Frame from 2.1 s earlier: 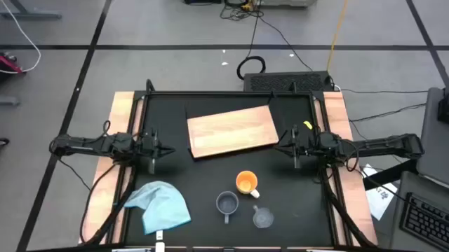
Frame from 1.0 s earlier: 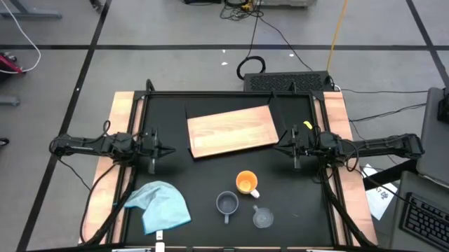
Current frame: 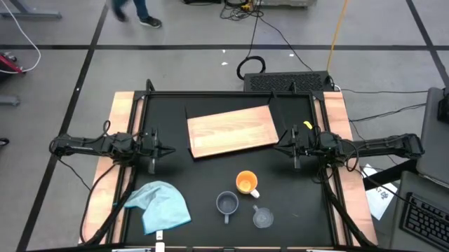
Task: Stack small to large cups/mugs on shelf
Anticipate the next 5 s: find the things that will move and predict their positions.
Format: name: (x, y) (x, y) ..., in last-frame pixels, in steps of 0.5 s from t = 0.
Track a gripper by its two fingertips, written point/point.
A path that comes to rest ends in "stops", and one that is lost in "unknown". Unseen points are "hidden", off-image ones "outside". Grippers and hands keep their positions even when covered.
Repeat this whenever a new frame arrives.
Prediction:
right gripper: (273, 146)/(273, 148) (273, 146)/(273, 148) (273, 146)/(273, 148) (273, 146)/(273, 148) (273, 146)/(273, 148) (273, 146)/(273, 147) (274, 145)/(274, 147) (274, 145)/(274, 146) (273, 144)/(273, 147) (272, 143)/(272, 150) (266, 153)/(269, 162)

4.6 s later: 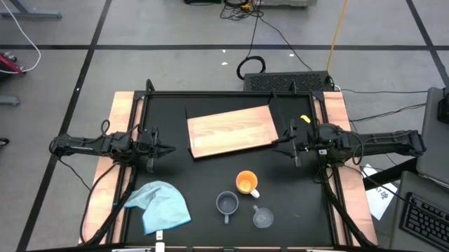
right gripper: (272, 142)/(272, 150) (265, 155)/(268, 165) (258, 167)/(264, 178) (254, 170)/(260, 179) (250, 172)/(257, 179) (248, 174)/(257, 180) (247, 176)/(257, 181) (246, 178)/(257, 181) (247, 179)/(258, 181) (249, 182)/(258, 181) (252, 182)/(257, 181)

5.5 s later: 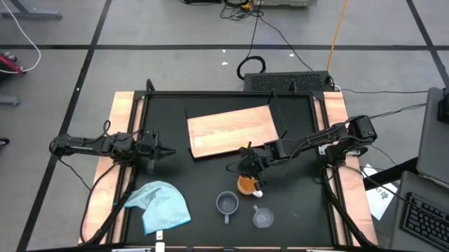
white mug with orange interior: (248, 184) (242, 181) (239, 170) (235, 160) (228, 151) (222, 143) (216, 131) (213, 130) (213, 132) (210, 134) (211, 136)
right gripper: (253, 182)/(256, 181) (248, 177)/(251, 176) (244, 165)/(247, 164) (240, 154)/(243, 153) (234, 147)/(236, 145) (227, 139)/(230, 137) (221, 127)/(223, 126) (218, 127)/(221, 125) (217, 128)/(220, 127) (215, 130)/(218, 129) (216, 132)/(218, 131)

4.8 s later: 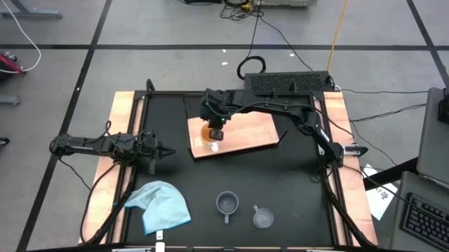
right gripper: (215, 132)/(218, 130) (216, 133)/(219, 132) (216, 133)/(219, 132) (216, 133)/(219, 132) (214, 135)/(220, 133) (213, 136)/(221, 133) (211, 133)/(223, 131) (216, 127)/(227, 130) (242, 137)/(245, 138) (267, 141)/(267, 142) (277, 145)/(277, 147)

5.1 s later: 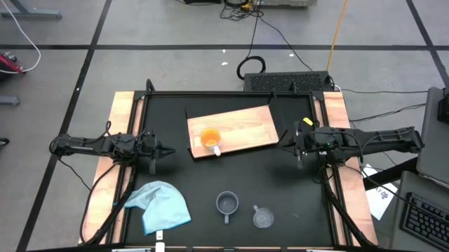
left gripper: (176, 151)/(176, 150) (175, 154)/(175, 153) (175, 157)/(175, 155) (174, 160)/(174, 158) (183, 167)/(184, 165) (193, 174)/(194, 172) (213, 182)/(214, 180) (220, 189)/(222, 186) (224, 195)/(227, 192) (222, 198)/(228, 193) (220, 201)/(228, 195)

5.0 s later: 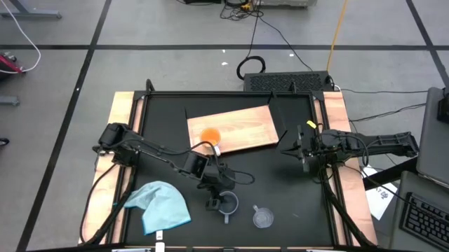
gray mug: (227, 204) (227, 204) (227, 204) (227, 204) (227, 203) (228, 199) (229, 193) (226, 185) (216, 177) stops
left gripper: (220, 201)/(228, 195) (218, 201)/(228, 195) (216, 199)/(227, 196) (216, 198)/(225, 198) (219, 196)/(223, 198) (221, 191)/(224, 193) (223, 186)/(226, 188) (221, 177)/(223, 178) (213, 166)/(215, 168) (210, 164)/(211, 166) (211, 164)/(211, 167)

